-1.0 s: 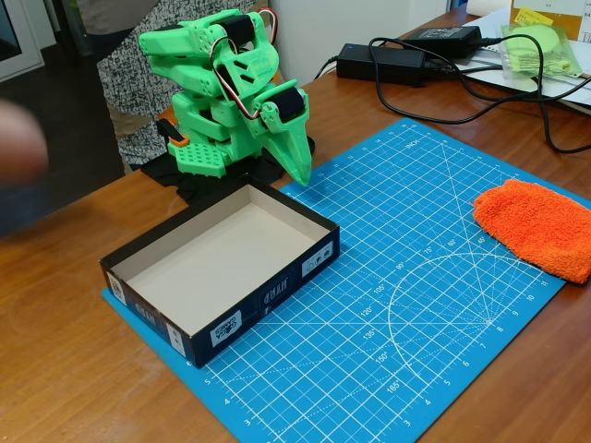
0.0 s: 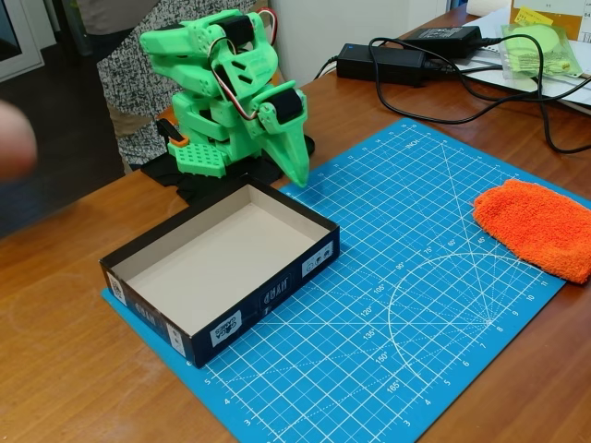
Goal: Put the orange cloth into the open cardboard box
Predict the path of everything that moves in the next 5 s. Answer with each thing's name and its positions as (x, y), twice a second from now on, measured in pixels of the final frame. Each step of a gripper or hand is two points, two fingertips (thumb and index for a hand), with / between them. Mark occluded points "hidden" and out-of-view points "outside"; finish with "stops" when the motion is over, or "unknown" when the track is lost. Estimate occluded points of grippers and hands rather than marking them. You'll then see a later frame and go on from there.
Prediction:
orange cloth: (538, 229) (538, 229) (538, 229) (538, 229) (538, 229) (538, 229) (538, 229) (545, 236) (535, 244) (385, 120) (304, 101)
human hand: outside outside outside outside outside (7, 441)/(42, 418) (125, 404)/(156, 385) outside (37, 401)/(66, 371) outside outside
gripper: (304, 185)/(304, 185) (305, 185)/(305, 185) (305, 185)/(305, 185) (304, 187)/(306, 186) (320, 117)/(342, 106) (437, 186)/(506, 168) (479, 221)/(527, 194) (506, 240)/(520, 230) (506, 223)/(510, 222) (452, 67)/(456, 64) (282, 72)/(284, 71)

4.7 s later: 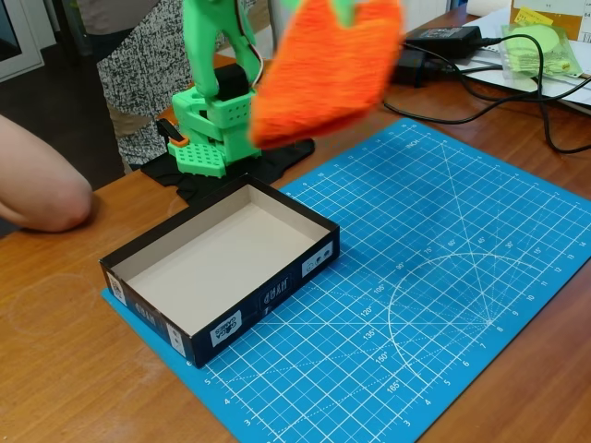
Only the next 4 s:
orange cloth: (325, 70) (290, 121) (254, 172) (219, 223) (222, 236) (223, 244) stops
gripper: (342, 56)/(345, 54) (268, 111)/(270, 110) (247, 178)/(249, 178) (234, 203)/(236, 203) (225, 205)/(256, 208) (282, 143)/(310, 134) (323, 137)/(324, 137) (299, 183)/(299, 183) (302, 186)/(302, 186)

